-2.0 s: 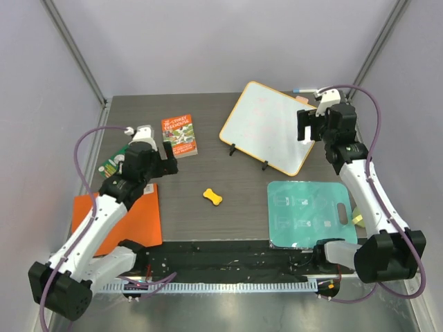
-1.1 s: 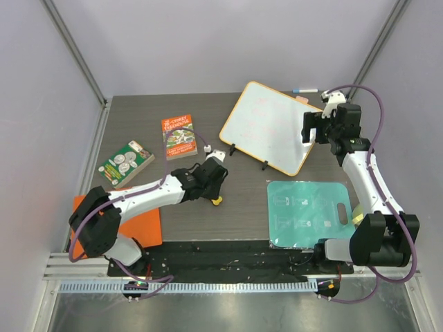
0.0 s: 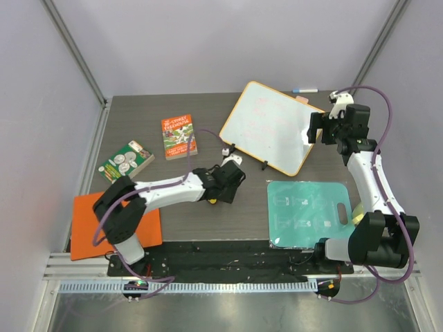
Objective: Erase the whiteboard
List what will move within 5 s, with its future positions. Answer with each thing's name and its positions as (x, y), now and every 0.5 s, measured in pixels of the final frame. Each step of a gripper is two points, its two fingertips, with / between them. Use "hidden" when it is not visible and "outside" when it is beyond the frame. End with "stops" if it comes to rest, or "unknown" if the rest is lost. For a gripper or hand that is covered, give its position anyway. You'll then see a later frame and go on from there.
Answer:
robot's left gripper: (219, 192)/(230, 196) (206, 187)/(225, 196) (213, 193)/(223, 200) (212, 191)/(214, 192) (217, 180)/(218, 181) (230, 152)/(231, 152) (240, 137)/(240, 137) (243, 128)/(244, 128) (242, 125)/(243, 125) (247, 124)/(248, 124) (270, 136)/(271, 136)
robot's right gripper: (309, 133)/(334, 131) (307, 133)/(331, 131) (309, 134)/(333, 132) (327, 127)/(346, 128) (328, 120)/(348, 124) (321, 115)/(334, 119) (319, 113)/(327, 116) (314, 121)/(317, 123) (314, 124)/(314, 124) (314, 125)/(314, 125) (318, 130)/(318, 130)

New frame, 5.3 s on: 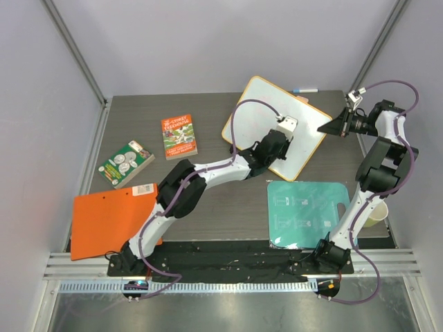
robot's left gripper: (285, 142)/(285, 143) (253, 126)/(254, 126) (253, 137)/(254, 137) (271, 148)/(272, 148) (232, 124)/(233, 124) (263, 146)/(264, 146) (231, 126)/(232, 126) (288, 148)/(288, 148) (286, 134)/(287, 135) (259, 127)/(260, 128) (302, 146)/(303, 147)

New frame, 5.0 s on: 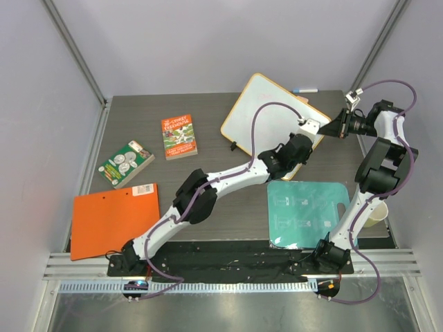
robot's left gripper: (302, 146)/(303, 147) (272, 112)/(273, 113) (250, 109)/(250, 109) (257, 122)/(258, 123) (263, 113)/(264, 113) (266, 100)/(267, 100) (253, 114)/(253, 114) (264, 123)/(265, 123) (297, 134)/(298, 134) (239, 114)/(240, 114) (278, 145)/(279, 146)

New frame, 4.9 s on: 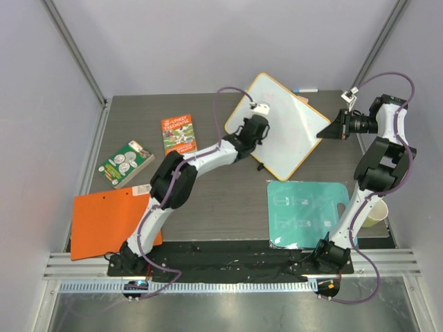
robot's left gripper: (256, 133)/(257, 133) (289, 149)/(290, 149) (262, 109)/(263, 109) (265, 102)/(266, 103) (301, 125)/(302, 126) (308, 132)/(308, 133) (296, 118)/(296, 118) (272, 104)/(273, 104) (307, 135)/(307, 135) (304, 127)/(304, 128) (271, 97)/(272, 97)

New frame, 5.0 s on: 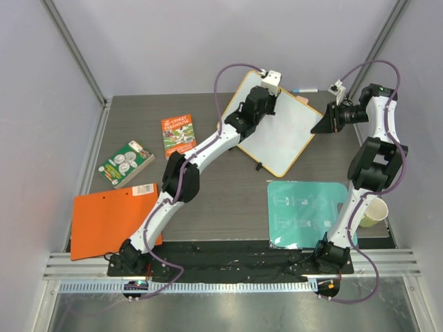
yellow bone-shaped eraser: hidden hidden (250, 89) hidden (262, 83) (261, 82) (251, 80) (285, 90) (248, 77) (249, 80) (249, 80)
robot's left gripper: (273, 98)/(274, 98) (252, 93)/(253, 93) (252, 97)/(253, 97) (257, 100)/(257, 100) (266, 87)/(267, 88) (258, 87)/(259, 87) (253, 85)/(254, 85) (288, 96)/(289, 96) (247, 81)/(248, 81) (288, 101)/(289, 102) (259, 87)/(260, 87)

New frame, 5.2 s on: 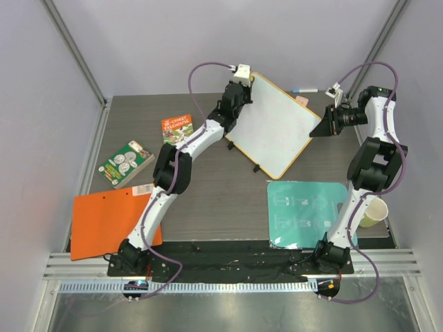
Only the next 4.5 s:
yellow bone-shaped eraser: (249, 80) (270, 93) (298, 113) hidden hidden (307, 106) hidden hidden hidden hidden
robot's left gripper: (251, 86)/(251, 87) (271, 95)/(272, 95) (295, 117)/(296, 118) (308, 140)/(308, 140) (307, 121)/(308, 121) (307, 111)/(308, 111) (311, 131)/(312, 132) (305, 130)/(305, 131) (273, 116)/(274, 117) (262, 140)/(262, 140)

